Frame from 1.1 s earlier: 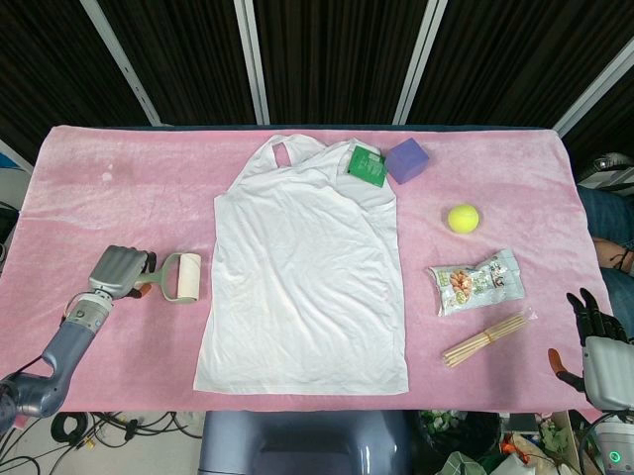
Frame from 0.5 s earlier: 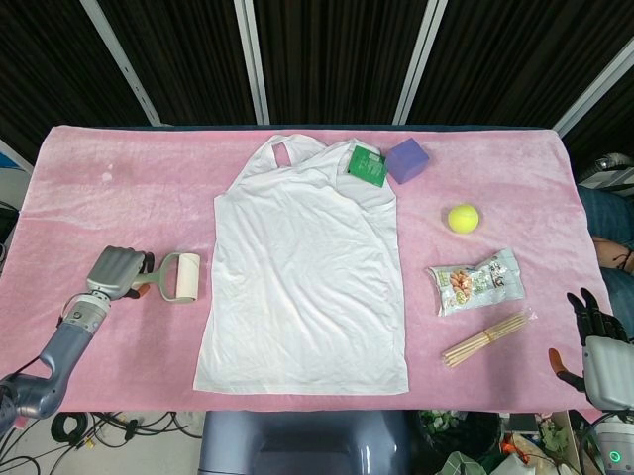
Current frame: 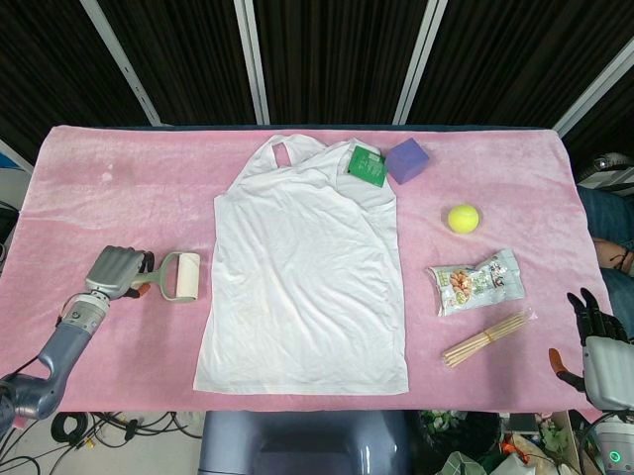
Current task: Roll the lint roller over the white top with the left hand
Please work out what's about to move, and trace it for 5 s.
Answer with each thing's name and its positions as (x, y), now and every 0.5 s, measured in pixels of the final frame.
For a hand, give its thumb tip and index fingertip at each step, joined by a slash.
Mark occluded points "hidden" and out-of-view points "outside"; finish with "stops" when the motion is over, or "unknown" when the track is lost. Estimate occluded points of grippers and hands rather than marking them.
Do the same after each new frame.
green-handled lint roller: (166, 277) (164, 267) (183, 261) (237, 270) (252, 279) (273, 283) (311, 285) (293, 282) (244, 276) (281, 283) (318, 290)
left robot hand: (148, 285)/(152, 259) (149, 278)/(149, 253) (167, 270)/(167, 246) (218, 278)/(226, 252) (233, 285)/(243, 260) (255, 288)/(266, 264) (294, 289)/(307, 266) (271, 288)/(284, 265) (224, 282)/(238, 259) (264, 288)/(279, 266) (295, 294)/(312, 273)

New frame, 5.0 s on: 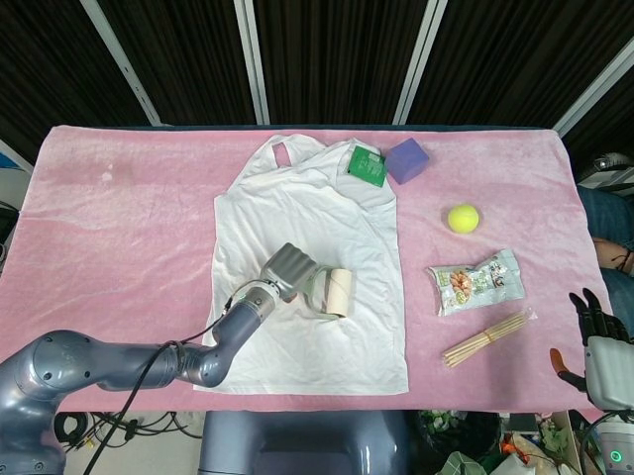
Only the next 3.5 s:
green-handled lint roller: (318, 290) (288, 282) (216, 268) (167, 269) (156, 274) (166, 280) stops
left robot hand: (295, 294)/(312, 273) (267, 286)/(283, 265) (197, 276)/(211, 251) (150, 278)/(157, 252) (138, 284)/(145, 258) (149, 290)/(160, 260) (139, 296)/(160, 244) (113, 295)/(125, 233)

